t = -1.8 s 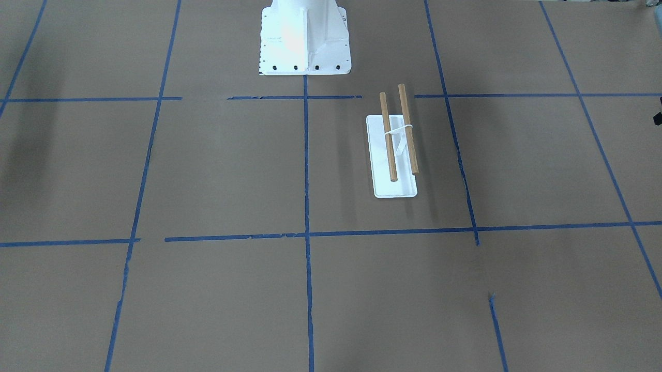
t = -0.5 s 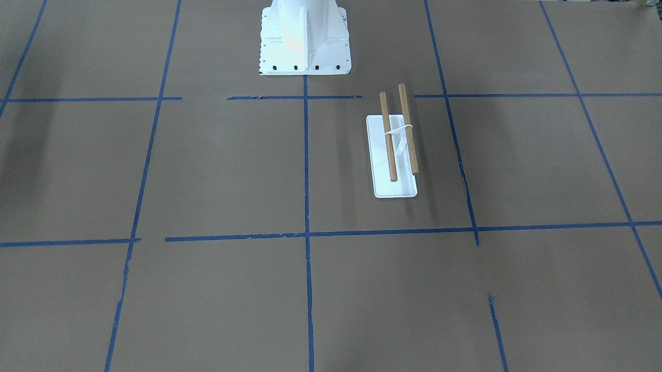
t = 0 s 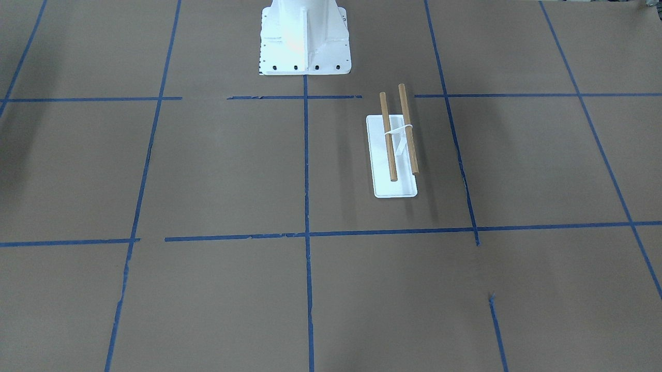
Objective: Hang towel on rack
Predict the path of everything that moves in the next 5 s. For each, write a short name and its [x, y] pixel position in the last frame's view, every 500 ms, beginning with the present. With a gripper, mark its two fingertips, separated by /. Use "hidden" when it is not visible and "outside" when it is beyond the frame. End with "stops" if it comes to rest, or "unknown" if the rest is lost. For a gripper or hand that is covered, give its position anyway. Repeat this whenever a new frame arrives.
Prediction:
purple towel: hidden hidden hidden hidden hidden hidden hidden [197, 112] [230, 105] [262, 97] [271, 93]
robot's left gripper: outside outside outside outside outside outside/[657, 125] [660, 149]/[620, 135] [551, 146]/[518, 140] [438, 109]/[411, 113] [365, 84]/[342, 100] [322, 74]/[303, 95]
robot's right gripper: outside outside outside outside outside outside [22, 81]/[22, 81] [141, 51]/[141, 51] [206, 40]/[206, 40] [236, 35]/[236, 34] [245, 34]/[245, 34]

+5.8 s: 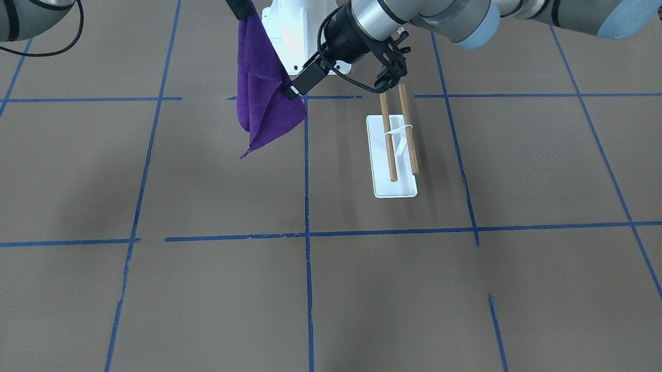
purple towel: [266, 89] [266, 74] [260, 66] [279, 101] [304, 146] [332, 152] [360, 154] [375, 154] [390, 154] [405, 154] [404, 154]
robot's left gripper: [305, 72]/[286, 95] [296, 75]/[278, 97] [289, 85]/[279, 96] [289, 93]/[288, 93] [305, 122]/[305, 123] [341, 139]/[341, 140] [384, 139]/[384, 139] [425, 142]/[424, 143] [445, 142]/[444, 142] [450, 145]/[450, 146] [451, 145]/[448, 147]
robot's right gripper: [246, 22]/[246, 22] [245, 2]/[244, 3] outside [224, 6]/[223, 6] [217, 52]/[199, 49] [197, 78]/[173, 69] [190, 92]/[165, 81] [187, 97]/[162, 85] [177, 106]/[152, 93] [170, 111]/[144, 98] [170, 111]/[144, 98]

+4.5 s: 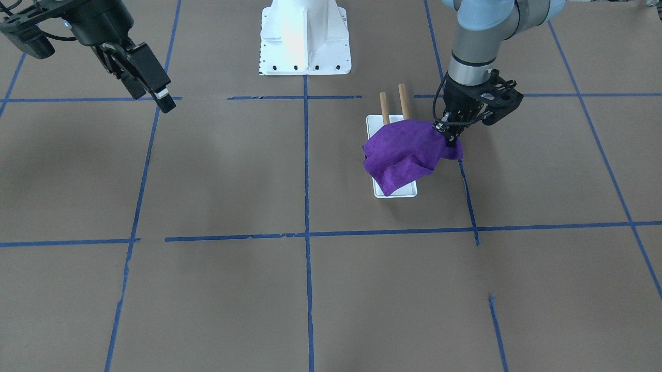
robot's left gripper: [450, 145]/[450, 146] [451, 145]/[448, 147] [464, 135]/[438, 150] [524, 143]/[488, 152] outside/[616, 146] outside outside outside stops
robot's right gripper: [170, 111]/[144, 98] [170, 111]/[143, 98] [167, 112]/[140, 99] [130, 125]/[95, 113] [35, 130]/outside outside outside outside outside outside outside

